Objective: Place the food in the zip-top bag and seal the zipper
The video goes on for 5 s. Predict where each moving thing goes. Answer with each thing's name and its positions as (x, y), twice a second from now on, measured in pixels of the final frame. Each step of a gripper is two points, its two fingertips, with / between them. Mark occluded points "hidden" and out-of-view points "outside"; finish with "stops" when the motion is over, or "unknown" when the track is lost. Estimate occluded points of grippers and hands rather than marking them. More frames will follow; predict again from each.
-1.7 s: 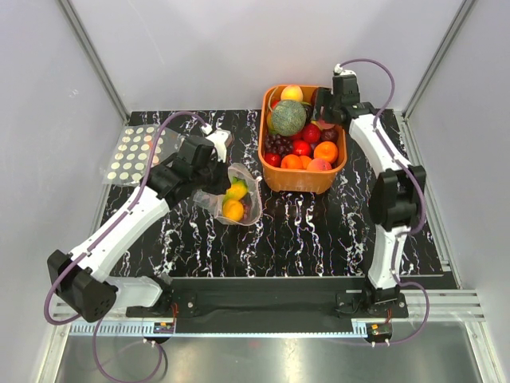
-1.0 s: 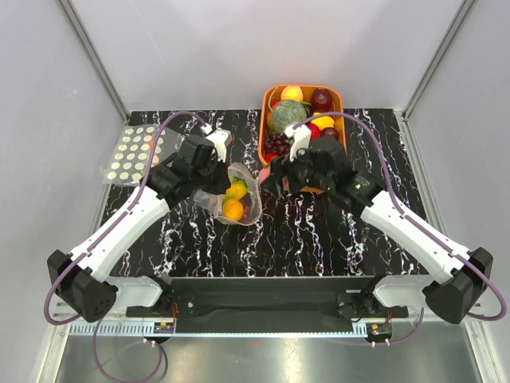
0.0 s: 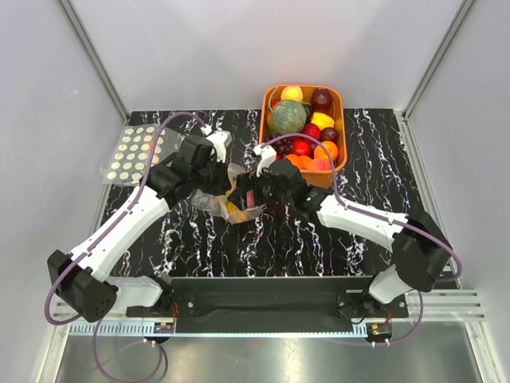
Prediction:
clear zip-top bag with pink zipper: (229, 195) (230, 195) (230, 195) (230, 195) (231, 191) (229, 193) (219, 188) (221, 194) (223, 193) (225, 192) (228, 190)
pink peach: (248, 199) (242, 210) (242, 209) (244, 207) (245, 197) (241, 195) (232, 190) (232, 196) (232, 196) (234, 195) (238, 192)
yellow-orange round fruit: (235, 211) (232, 210) (232, 210) (232, 210) (232, 209) (228, 215) (214, 209) (217, 214) (215, 214) (217, 213) (222, 211)
yellow-green mango: (233, 191) (233, 192) (233, 192) (233, 192) (231, 191) (224, 198) (213, 192) (214, 198) (212, 198) (212, 196) (216, 194)
robot's left gripper: (230, 186)/(230, 186) (229, 185)/(229, 185) (229, 185)/(229, 185) (229, 185)/(229, 185) (219, 182)/(219, 182) (213, 185)/(213, 185) (209, 174)/(209, 174) (209, 186)/(209, 186) (213, 179)/(214, 179) (219, 175)/(219, 175) (223, 173)/(223, 173)
robot's right gripper: (230, 197)/(250, 187) (240, 188)/(261, 180) (259, 198)/(271, 196) (257, 206)/(262, 205) (252, 177)/(252, 177) (254, 188)/(254, 188) (244, 181)/(244, 181) (250, 185)/(250, 185) (251, 169)/(262, 167) (297, 139)/(316, 141) (319, 126)/(334, 126)

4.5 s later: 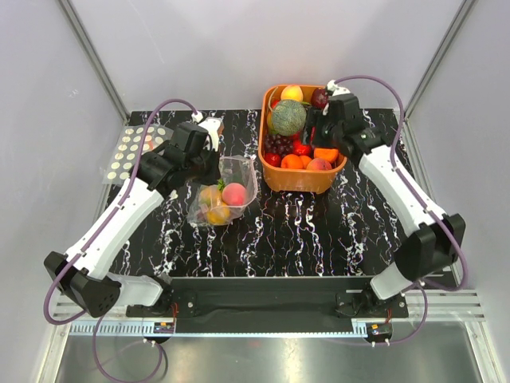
dark purple round fruit: hidden (329, 134) (329, 135) hidden hidden hidden hidden (242, 175) (239, 206) stops
robot's right gripper: (300, 137)/(319, 139) (319, 126)/(335, 125) (320, 132)/(339, 124) (322, 144)/(335, 137) (317, 145)/(333, 135) (316, 141)/(330, 134) (296, 142)/(312, 134) (241, 183)/(253, 170) (231, 190)/(248, 174) (258, 184)/(273, 178) (247, 195)/(257, 194)

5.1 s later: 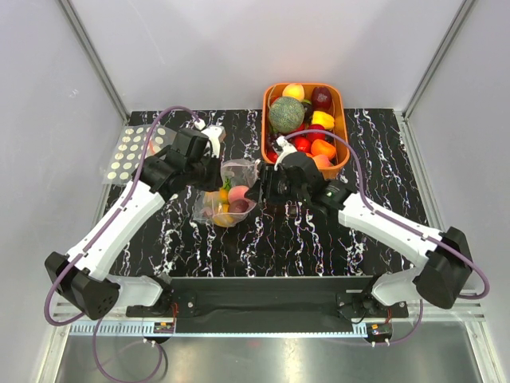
clear zip-top bag with pink zipper: (228, 194) (227, 195) (240, 202) (249, 205) (249, 207) (249, 217) (246, 224) (241, 221) (241, 222) (242, 219) (262, 212)
pink peach: (239, 197) (238, 198) (246, 192) (252, 191) (255, 193) (256, 204) (256, 212) (253, 210) (256, 211) (257, 203) (284, 204)
dark purple round fruit: (238, 208) (237, 210) hidden hidden (243, 209) (244, 217) (242, 222) (237, 220) (241, 223) (242, 216) (261, 207)
yellow-orange round fruit: (224, 215) (224, 217) (240, 225) (249, 230) (247, 232) (245, 242) (241, 249) (239, 246) (241, 248) (240, 241) (251, 231)
yellow-green mango: (217, 198) (216, 199) (241, 208) (254, 214) (254, 216) (254, 226) (252, 234) (249, 231) (251, 232) (252, 226) (270, 221)
robot's left gripper: (222, 183)/(222, 183) (227, 187)/(227, 187) (232, 194)/(255, 208) (240, 200)/(259, 215) (241, 209)/(241, 209) (243, 218)/(243, 218) (237, 225)/(237, 225) (230, 222)/(230, 222) (229, 223)/(229, 223) (217, 198)/(236, 210) (242, 179)/(262, 200)
robot's right gripper: (246, 195)/(256, 195) (250, 194)/(250, 194) (253, 185)/(253, 185) (252, 185)/(253, 186) (260, 176)/(277, 175) (269, 187)/(281, 170) (271, 199)/(277, 175) (268, 201)/(272, 178) (262, 185)/(263, 178) (268, 182)/(268, 182) (280, 187)/(280, 187)

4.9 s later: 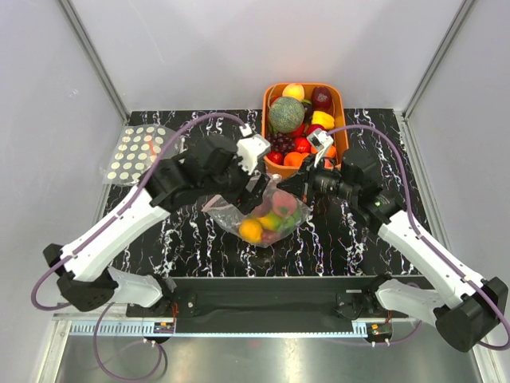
clear zip-top bag with pink zipper: (261, 212) (263, 214) (265, 215) (266, 214) (267, 214) (267, 214) (268, 214) (266, 212) (269, 216) (265, 222) (264, 223)
pink peach: (284, 203) (287, 205) (290, 207) (291, 207) (291, 207) (290, 207) (291, 207) (288, 208) (288, 219) stops
robot's left gripper: (240, 181)/(261, 201) (242, 170)/(261, 197) (259, 174)/(275, 204) (263, 177)/(279, 206) (263, 176)/(280, 205) (268, 177)/(277, 196) (274, 191)/(274, 191) (266, 189)/(266, 189) (261, 194)/(261, 194) (252, 173)/(269, 204) (270, 181)/(278, 204)
robot's right gripper: (278, 184)/(278, 184) (285, 189)/(285, 189) (288, 189)/(288, 189) (292, 188)/(292, 188) (293, 186)/(293, 186) (291, 187)/(291, 187) (291, 186)/(291, 186) (288, 206)/(305, 186) (276, 204)/(284, 183) (274, 203)/(274, 203) (274, 204)/(274, 204)

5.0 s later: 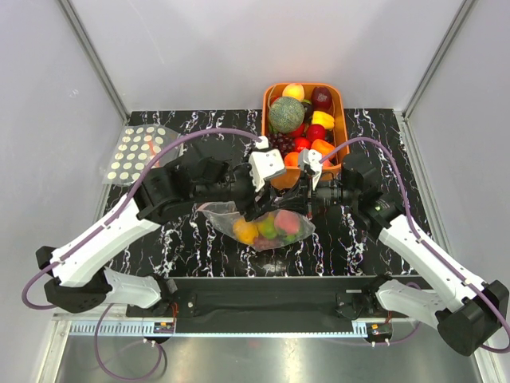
clear zip-top bag with pink zipper: (264, 223) (264, 223) (265, 223) (264, 228) (264, 229) (264, 230) (266, 229) (276, 228) (284, 219) (276, 204) (270, 209)
pink peach: (287, 223) (288, 223) (289, 223) (289, 226) (289, 226) (289, 226) (291, 228) (297, 231) (308, 219) (296, 197) (289, 202)
dark purple round fruit: hidden hidden (261, 213) (257, 216) (257, 217) (257, 218) (260, 218) (269, 216) (277, 213) (271, 203) (264, 206)
yellow-orange round fruit: (245, 231) (246, 231) (247, 231) (249, 235) (249, 236) (249, 236) (249, 235) (255, 234) (267, 235) (265, 227) (259, 229)
yellow-green mango: (267, 226) (268, 226) (268, 226) (270, 229) (270, 229) (270, 229) (271, 231) (277, 233) (289, 227) (282, 213) (275, 216)
robot's left gripper: (270, 183)/(278, 206) (274, 189)/(279, 205) (276, 194)/(276, 195) (269, 198)/(269, 199) (270, 202)/(271, 203) (271, 203)/(271, 203) (273, 202)/(273, 202) (275, 199)/(275, 200) (271, 197)/(271, 198) (261, 201)/(262, 202) (251, 210)/(251, 211)
robot's right gripper: (274, 205)/(274, 205) (275, 205)/(275, 205) (275, 204)/(275, 204) (278, 209)/(279, 197) (274, 207)/(274, 198) (269, 207)/(269, 207) (274, 205)/(274, 205) (280, 201)/(280, 201) (296, 182)/(296, 182) (335, 147)/(335, 147) (311, 155)/(333, 141)

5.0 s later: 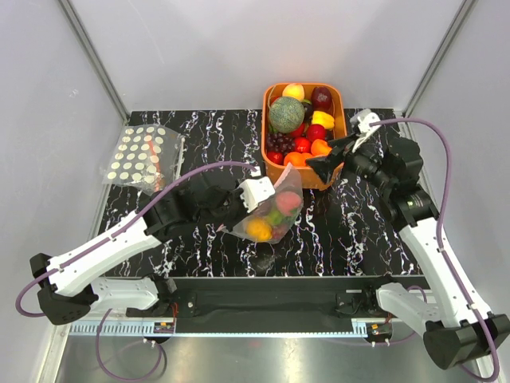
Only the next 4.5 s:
clear zip-top bag with pink zipper: (269, 209) (269, 209) (269, 209) (271, 210) (279, 201) (285, 193) (282, 186) (302, 206) (317, 250) (318, 253)
pink peach: (288, 203) (288, 203) (288, 203) (292, 208) (297, 205) (304, 194) (301, 193) (322, 204) (332, 240) (334, 241)
dark purple round fruit: (264, 206) (264, 206) (264, 206) (265, 206) (271, 199) (278, 191) (274, 186) (295, 197) (321, 262) (323, 263)
yellow-orange round fruit: (258, 229) (258, 229) (258, 229) (257, 228) (264, 222) (272, 213) (266, 206) (284, 215) (301, 258) (301, 259)
yellow-green mango: (274, 216) (274, 216) (274, 216) (274, 217) (281, 214) (287, 205) (283, 201) (303, 209) (305, 226) (305, 227)
robot's left gripper: (251, 210)/(251, 211) (251, 210)/(252, 211) (251, 210)/(251, 210) (250, 207)/(250, 208) (253, 199)/(254, 199) (245, 206)/(246, 206) (225, 185)/(235, 194) (198, 163)/(229, 177) (178, 191)/(208, 204) (172, 211)/(200, 223)
robot's right gripper: (307, 159)/(327, 143) (292, 183)/(296, 161) (283, 186)/(285, 169) (284, 178)/(284, 178) (302, 161)/(302, 161) (311, 153)/(311, 153) (308, 147)/(308, 147) (317, 134)/(342, 135) (348, 152)/(375, 154) (348, 194)/(373, 198)

